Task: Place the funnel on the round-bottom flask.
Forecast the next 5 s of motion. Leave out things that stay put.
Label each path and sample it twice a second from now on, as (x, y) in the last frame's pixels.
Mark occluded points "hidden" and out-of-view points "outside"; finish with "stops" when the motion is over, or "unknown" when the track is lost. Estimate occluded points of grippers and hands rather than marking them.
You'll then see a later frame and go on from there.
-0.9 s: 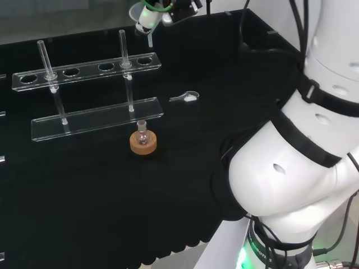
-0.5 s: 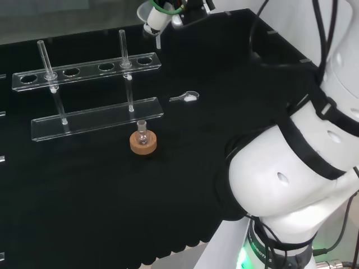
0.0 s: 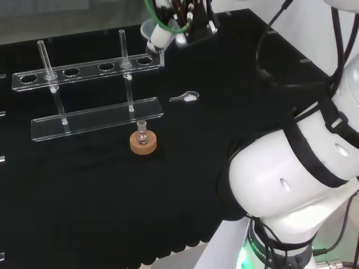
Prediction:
translucent plastic funnel: (158, 38) (149, 66) (143, 80) (139, 88) (137, 93) (139, 97) (141, 99) (143, 101) (144, 103) (141, 107) (139, 110)
robot's hand: (157, 37) (148, 64) (141, 80) (137, 87) (135, 91) (136, 96) (136, 99) (138, 99) (142, 101) (137, 107) (136, 109)

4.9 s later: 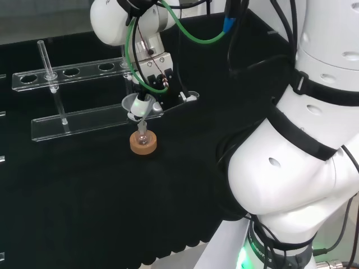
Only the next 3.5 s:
robot's hand: (136, 109) (136, 110) (136, 110) (142, 110) (142, 110) (141, 109) (132, 107) (126, 99)

